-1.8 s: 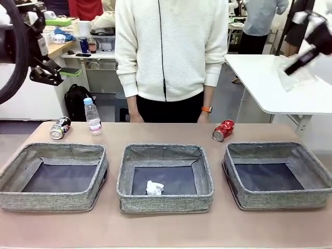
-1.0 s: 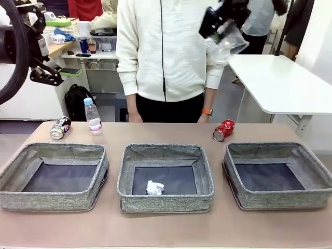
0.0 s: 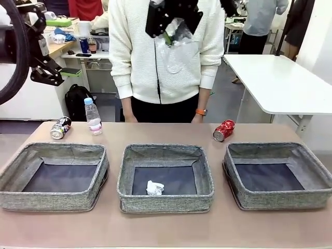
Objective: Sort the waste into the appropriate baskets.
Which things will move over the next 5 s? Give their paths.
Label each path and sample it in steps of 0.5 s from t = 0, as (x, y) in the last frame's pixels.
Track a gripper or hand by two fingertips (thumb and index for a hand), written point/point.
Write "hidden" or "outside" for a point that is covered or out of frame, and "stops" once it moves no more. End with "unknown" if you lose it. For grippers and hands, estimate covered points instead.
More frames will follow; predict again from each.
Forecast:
clear plastic cup: (177, 48) (196, 34) (195, 33) (175, 37) (175, 37) (176, 37) (176, 37) (176, 37) (176, 37) (201, 59) (244, 94)
hand on the right: (191, 129)/(195, 136) (190, 129)/(193, 136) (191, 129)/(194, 136) (191, 129)/(194, 136) (191, 129)/(194, 136) (191, 128)/(194, 135) (193, 118)/(197, 126) (211, 98)/(218, 108) (231, 113)/(247, 126) (240, 119)/(258, 133) (241, 120)/(259, 134)
robot's right gripper: (169, 52)/(169, 52) (187, 44)/(187, 44) (183, 43)/(183, 43) (169, 46)/(169, 46) (167, 47)/(167, 47) (167, 46)/(167, 46) (167, 46)/(167, 46) (167, 46)/(167, 46) (167, 46)/(167, 46) (167, 46)/(167, 46) (216, 70)/(216, 70)

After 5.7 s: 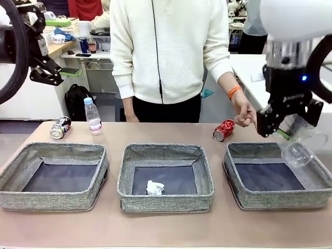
clear plastic cup: (303, 143) (301, 151) (300, 160) (294, 161) (289, 163) (270, 167) (254, 170) (251, 171) stops
hand on the left: (139, 128)/(135, 135) (139, 128)/(135, 135) (139, 128)/(134, 135) (138, 128)/(134, 135) (138, 128)/(134, 135) (138, 128)/(134, 135) (135, 127)/(131, 135) (129, 127)/(126, 134) (125, 127)/(121, 134) (123, 127)/(119, 134) (129, 127)/(124, 135)
hand on the right: (242, 120)/(260, 134) (242, 120)/(260, 134) (241, 120)/(260, 134) (241, 120)/(259, 134) (241, 120)/(260, 134) (237, 116)/(256, 130) (220, 106)/(232, 117) (196, 115)/(200, 122) (186, 126)/(190, 133) (183, 128)/(187, 134) (188, 129)/(191, 136)
robot's right gripper: (288, 145)/(288, 145) (298, 153)/(298, 153) (298, 162)/(298, 162) (286, 158)/(286, 158) (296, 158)/(275, 157) (296, 157)/(274, 156) (300, 156)/(271, 154) (291, 147)/(262, 142) (252, 107)/(237, 86) (252, 68)/(268, 24) (248, 76)/(260, 38)

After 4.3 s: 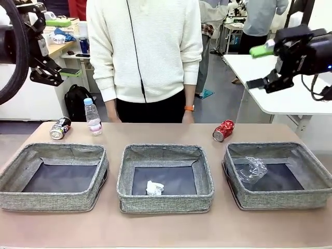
hand on the left: (122, 127)/(118, 134) (125, 127)/(121, 134) (134, 128)/(130, 135) (134, 117)/(133, 123) (127, 105)/(112, 112) (122, 100)/(100, 107) stops
hand on the right: (183, 127)/(186, 134) (185, 128)/(188, 135) (192, 129)/(196, 136) stops
robot's left gripper: (69, 27)/(79, 70) (69, 27)/(79, 70) (69, 27)/(79, 70) (69, 27)/(79, 70) (69, 27)/(79, 70) (69, 27)/(79, 70) (70, 28)/(79, 71) (68, 65)/(62, 81) (46, 72)/(38, 89) (55, 85)/(51, 96) (51, 99)/(58, 94)
robot's right gripper: (246, 84)/(250, 53) (250, 74)/(262, 35) (248, 77)/(259, 39) stops

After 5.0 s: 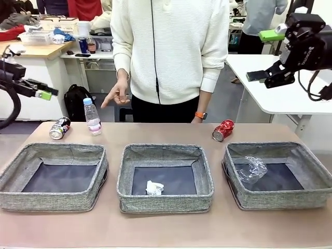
plastic bottle with blue cap: (93, 118) (93, 118) (93, 118) (93, 118) (93, 118) (93, 118) (93, 118) (92, 119) (92, 119) (84, 112) (51, 78)
hand on the left: (123, 102)/(101, 108) (123, 102)/(102, 108) (123, 103)/(102, 109) (123, 103)/(103, 110) (123, 103)/(104, 110) (124, 103)/(104, 110) (124, 103)/(105, 110) (124, 103)/(104, 110) (123, 103)/(104, 110) (123, 105)/(117, 113) (125, 126)/(120, 133)
hand on the right: (190, 129)/(193, 136) (191, 129)/(194, 136) (191, 129)/(194, 136) (190, 129)/(193, 136) (190, 129)/(193, 136) (190, 129)/(193, 136) (189, 129)/(192, 136) (189, 129)/(192, 136) (189, 129)/(192, 136) (187, 129)/(190, 136) (177, 128)/(181, 135)
robot's left gripper: (51, 99)/(58, 94) (53, 100)/(60, 95) (72, 112)/(76, 103) (79, 112)/(80, 104) (81, 116)/(84, 107) (86, 117)/(89, 109) (91, 119)/(95, 111) (95, 120)/(97, 117) (95, 120)/(96, 117) (92, 115)/(92, 115) (65, 84)/(65, 84)

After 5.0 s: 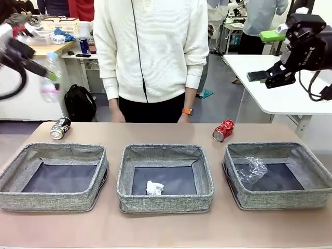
plastic bottle with blue cap: (51, 78) (65, 68) (79, 58) (92, 48) (109, 49) (126, 50) (137, 46) (144, 38) (152, 31) (158, 29) (158, 29)
hand on the left: (125, 126)/(120, 133) (128, 127)/(124, 133) (132, 127)/(127, 134) (135, 128)/(131, 135) (138, 128)/(133, 135) (140, 128)/(136, 135) (138, 128)/(134, 135) (135, 127)/(131, 135) stops
hand on the right: (177, 128)/(181, 135) (182, 128)/(185, 135) (187, 128)/(190, 136) (192, 129)/(195, 136) (194, 129)/(197, 136) (196, 129)/(199, 136) (195, 129)/(198, 136) (191, 129)/(194, 136) (188, 129)/(191, 136) stops
robot's left gripper: (65, 84)/(65, 84) (40, 81)/(40, 81) (43, 77)/(43, 77) (103, 56)/(103, 56) (142, 74)/(142, 74) (143, 70)/(143, 70) (164, 66)/(164, 66) (176, 61)/(176, 61) (162, 53)/(162, 53) (167, 51)/(167, 51) (167, 52)/(167, 52)

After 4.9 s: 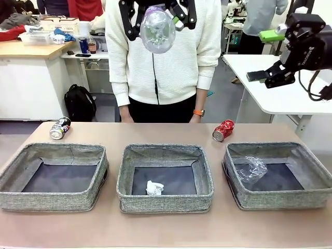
plastic bottle with blue cap: (158, 29) (158, 29) (158, 30) (158, 30) (161, 31) (187, 48) (241, 100) (266, 115) (265, 124) (264, 132) (266, 135)
hand on the right: (189, 129)/(192, 136) (185, 119)/(188, 124) (210, 106)/(219, 113) (226, 112)/(245, 123) (232, 117)/(253, 129) stops
robot's left gripper: (167, 52)/(167, 52) (167, 52)/(167, 52) (167, 52)/(167, 52) (167, 52)/(167, 52) (167, 52)/(167, 52) (195, 57)/(195, 57) (247, 102)/(247, 102) (272, 112)/(272, 112) (263, 113)/(263, 113) (268, 129)/(265, 130) (282, 122)/(255, 130)
robot's right gripper: (248, 76)/(258, 39) (248, 76)/(258, 39) (248, 76)/(258, 39) (248, 76)/(258, 39) (248, 76)/(258, 39) (278, 89)/(286, 55) outside outside stops

